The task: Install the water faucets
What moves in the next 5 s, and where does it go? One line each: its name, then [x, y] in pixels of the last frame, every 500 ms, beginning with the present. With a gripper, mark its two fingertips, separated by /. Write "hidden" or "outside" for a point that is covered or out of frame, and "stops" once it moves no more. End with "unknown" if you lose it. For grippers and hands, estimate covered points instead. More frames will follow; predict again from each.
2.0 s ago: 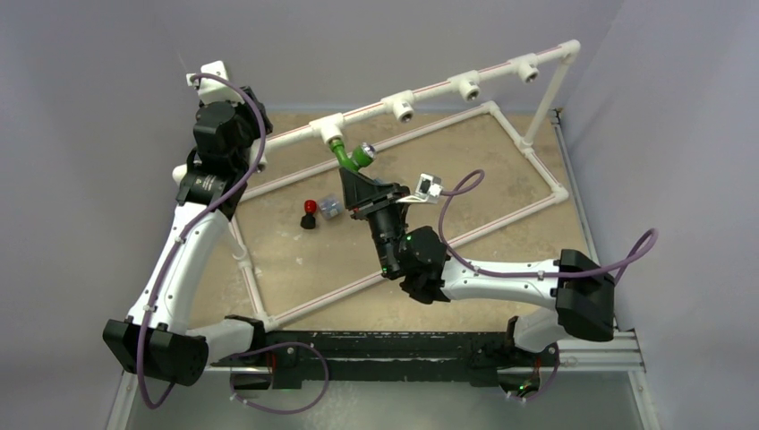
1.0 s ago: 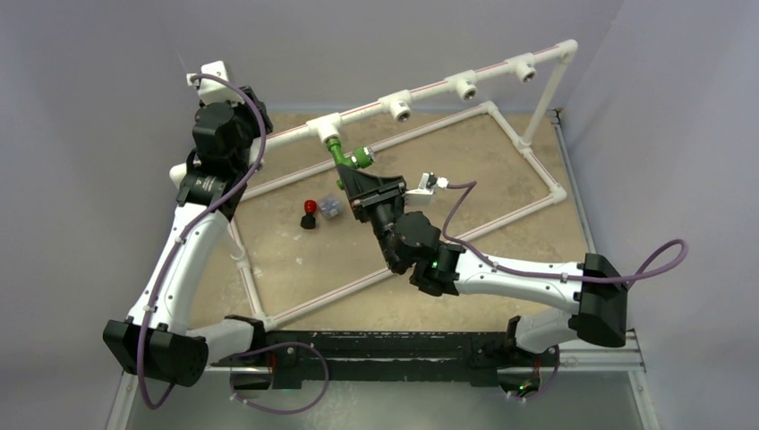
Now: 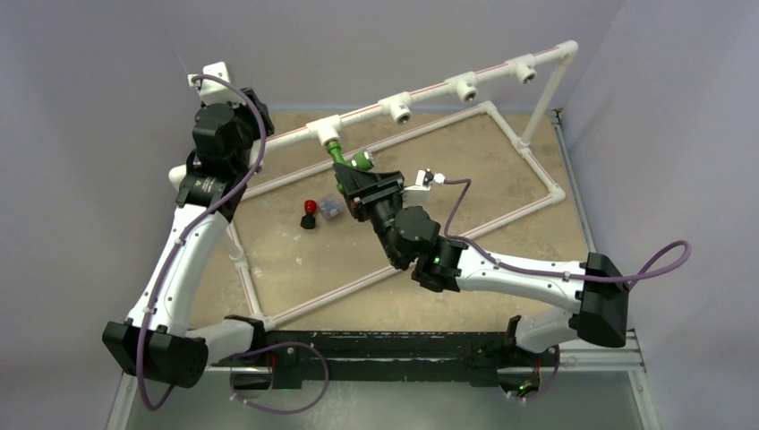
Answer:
robot's right gripper: [337, 163]/[339, 171] [337, 162]/[340, 171] [337, 162]/[338, 168] [329, 165]/[329, 171] [334, 162]/[334, 169] [336, 161]/[337, 167] [335, 160]/[336, 167] [338, 155]/[339, 165] [339, 148]/[341, 163] [340, 154]/[345, 173] [350, 164]/[355, 182]

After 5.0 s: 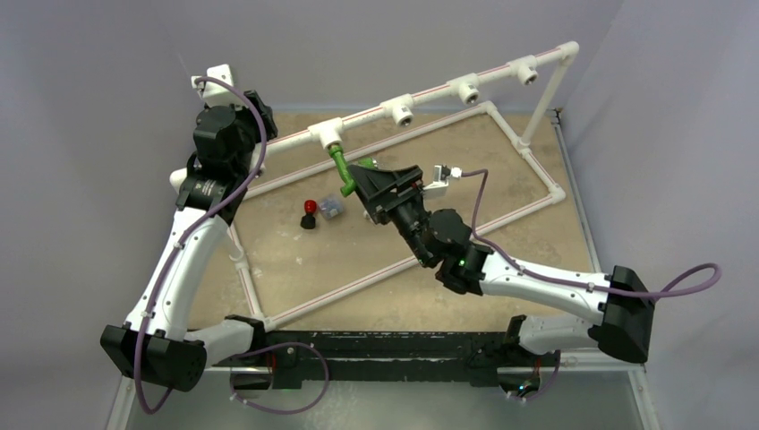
robot's right gripper: [351, 166]/[356, 183] [384, 184]/[397, 185] [376, 206]/[408, 172] [372, 191]/[395, 159] [359, 187]/[369, 162] [346, 183]/[352, 160] [342, 181]/[345, 167] [342, 172]/[344, 166] [341, 170]/[346, 163] stops

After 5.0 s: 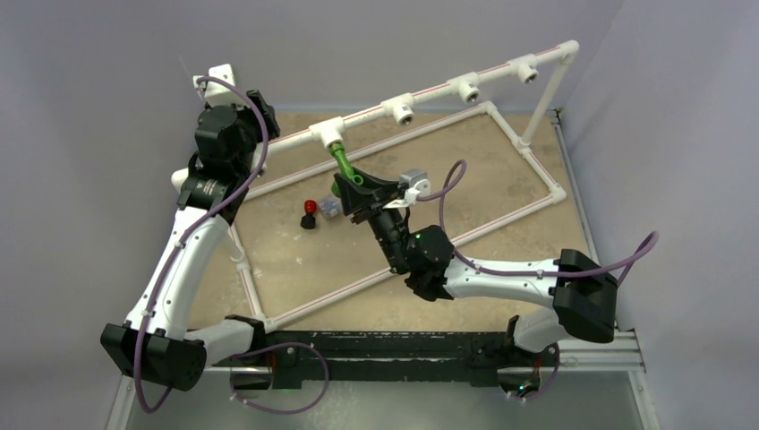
robot's right gripper: [340, 170]/[350, 166] [342, 169]/[346, 173] [344, 167]/[344, 174] [347, 162]/[348, 175] [363, 152]/[369, 169] [377, 169]/[404, 161] [372, 196]/[400, 160] [360, 192]/[370, 163] [347, 190]/[344, 170] [339, 186]/[335, 172] [338, 175]/[338, 172]

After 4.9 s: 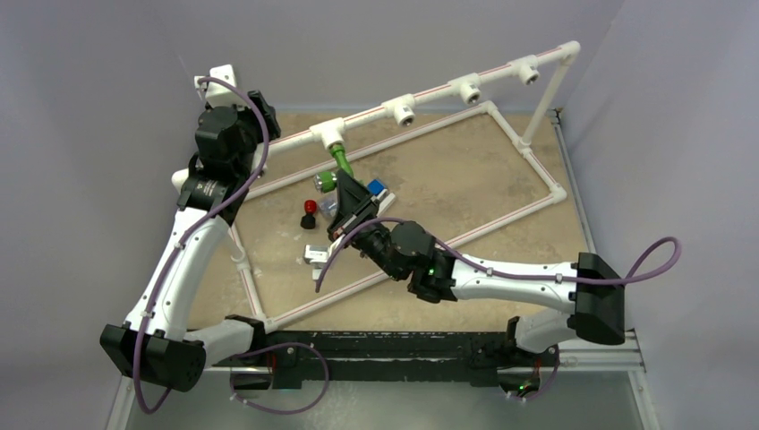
robot's right gripper: [338, 175]/[338, 173] [337, 172]/[343, 167] [341, 171]/[349, 169] [347, 166]/[350, 168] [349, 167]/[349, 172] [353, 177]/[360, 187] [364, 193]/[388, 183] [367, 202]/[395, 166] [356, 190]/[366, 162] [349, 174]/[351, 160] [347, 170]/[351, 164]

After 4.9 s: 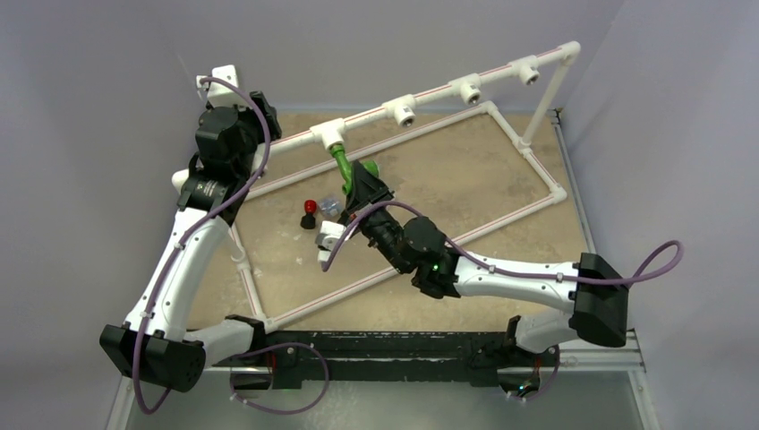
robot's right gripper: [349, 168]/[351, 165] [341, 172]/[349, 165] [331, 173]/[340, 170] [332, 171]/[336, 173] [335, 170]/[335, 174] [344, 173]/[347, 186] [362, 186]/[380, 186] [359, 190]/[392, 160] [348, 208]/[366, 169] [338, 196]/[345, 171] [331, 177]/[334, 168]

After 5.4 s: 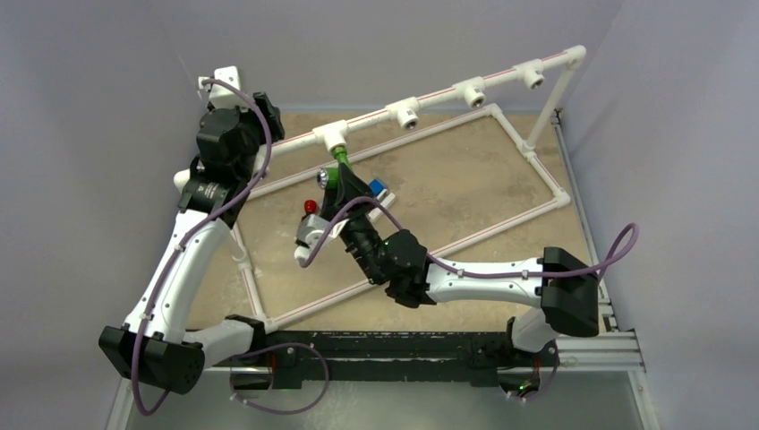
green faucet: [339, 173] [346, 170] [351, 169] stops
robot's right gripper: [330, 173]/[340, 163] [334, 165]/[349, 161] [347, 159]/[352, 165] [351, 162]/[350, 171] [345, 173]/[350, 193] [369, 185]/[387, 192] [368, 196]/[403, 170] [366, 193]/[385, 159] [349, 187]/[350, 166] [349, 172]/[351, 167] [344, 173]/[351, 167]

